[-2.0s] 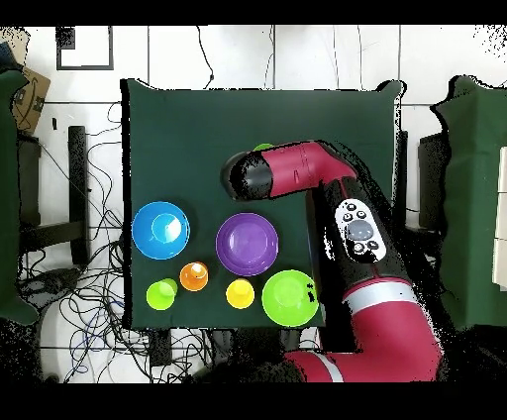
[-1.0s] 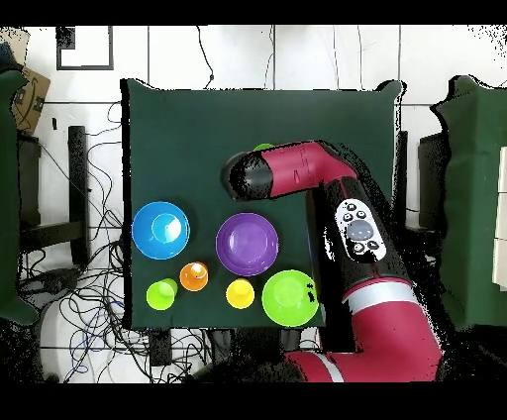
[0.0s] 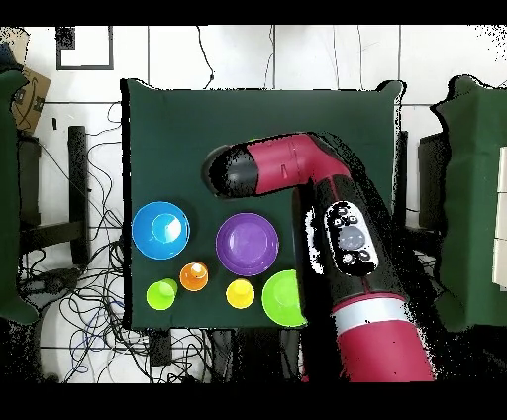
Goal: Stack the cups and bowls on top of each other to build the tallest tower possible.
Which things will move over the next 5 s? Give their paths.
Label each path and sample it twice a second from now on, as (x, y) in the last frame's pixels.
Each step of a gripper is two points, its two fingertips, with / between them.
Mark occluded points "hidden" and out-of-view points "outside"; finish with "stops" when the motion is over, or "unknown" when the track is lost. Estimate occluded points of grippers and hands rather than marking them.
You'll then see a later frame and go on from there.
green cup: (253, 154) hidden hidden hidden hidden hidden (264, 161) (263, 156) (261, 159) (261, 167) (263, 172)
gripper: (253, 169)/(253, 169) (243, 171)/(243, 171) (247, 171)/(247, 171) (255, 172)/(255, 172) (254, 180)/(254, 180) (258, 186)/(258, 186) (262, 179)/(262, 179) (259, 169)/(259, 169) (258, 174)/(258, 174) (261, 183)/(261, 183) (262, 187)/(262, 187)

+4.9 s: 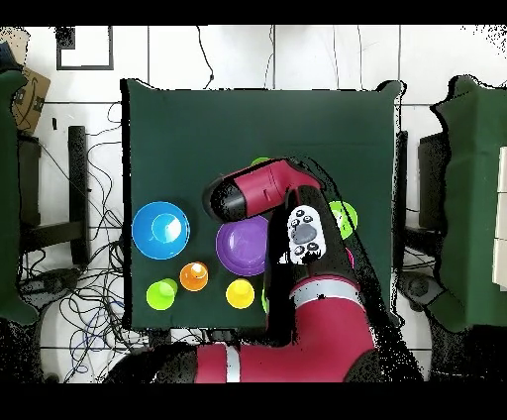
gripper: (262, 186)/(262, 186) (265, 190)/(265, 190) (267, 191)/(267, 191) (267, 191)/(267, 191) (267, 198)/(271, 184) (269, 198)/(273, 184) (268, 198)/(272, 184) (265, 198)/(269, 184) (262, 198)/(266, 184) (259, 197)/(264, 183) (257, 199)/(262, 184)

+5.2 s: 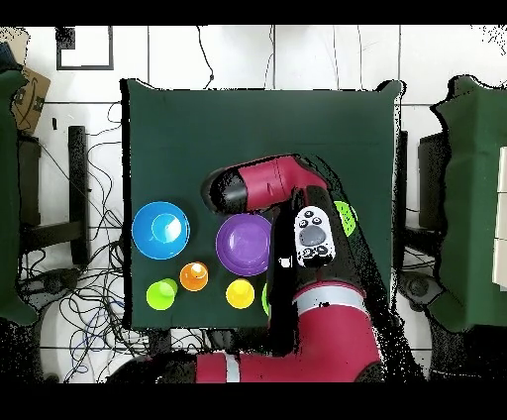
gripper: (258, 198)/(263, 183) (258, 201)/(265, 186) (258, 205)/(264, 191) (254, 204)/(260, 190) (256, 205)/(264, 191) (262, 207)/(268, 193) (264, 221)/(270, 207) (256, 233)/(262, 218) (254, 235)/(260, 220) stops

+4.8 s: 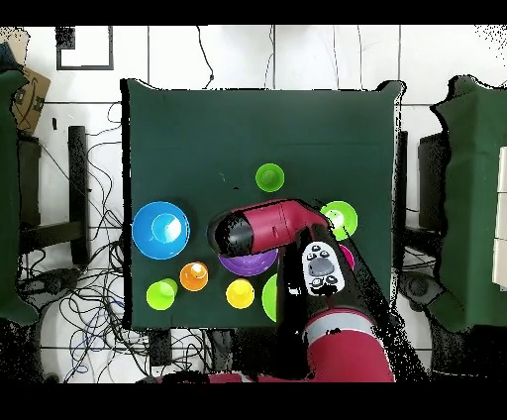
gripper: (254, 235)/(259, 221) (253, 234)/(258, 220) (251, 231)/(257, 217) (235, 227)/(242, 213) (212, 224)/(220, 211) (212, 218)/(221, 205) (213, 209)/(223, 198) (199, 198)/(212, 188) (187, 181)/(199, 172) (182, 182)/(195, 173) (177, 193)/(189, 183)

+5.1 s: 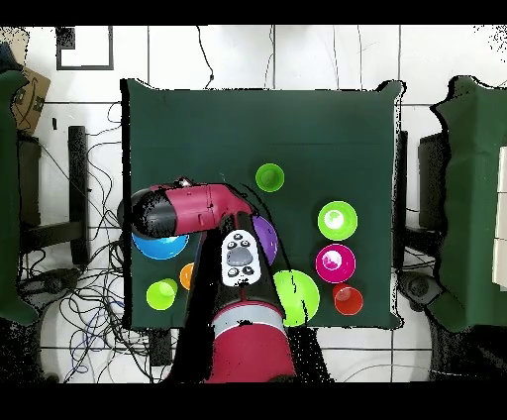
blue bowl: (161, 231) (161, 231) (161, 231) (161, 231) (161, 231) (158, 231) (154, 232) stops
blue cup: (166, 227) (166, 227) (166, 227) hidden hidden hidden hidden hidden hidden hidden (156, 230)
gripper: (176, 195)/(188, 185) (178, 198)/(190, 188) (184, 200)/(195, 190) (190, 208)/(201, 198) (192, 217)/(203, 207) (194, 223)/(204, 213) (189, 225)/(200, 214) (185, 225)/(195, 215) (185, 220)/(195, 209) (192, 210)/(202, 200) (197, 212)/(208, 202)

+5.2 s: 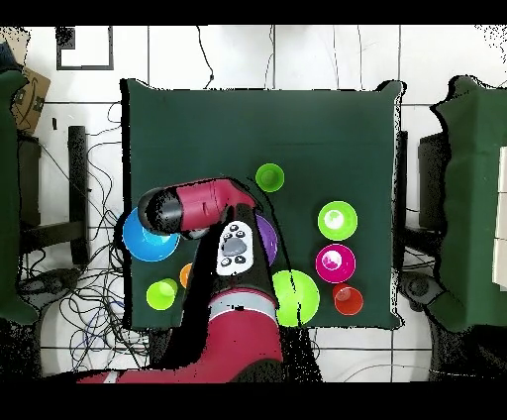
gripper: (201, 223)/(212, 212) (193, 221)/(204, 210) (177, 217)/(189, 206) (161, 217)/(173, 206) (156, 220)/(168, 209) (155, 216)/(167, 204) (159, 215)/(170, 204) (163, 216)/(173, 205) (167, 222)/(177, 210) (169, 227)/(179, 215) (169, 229)/(179, 218)

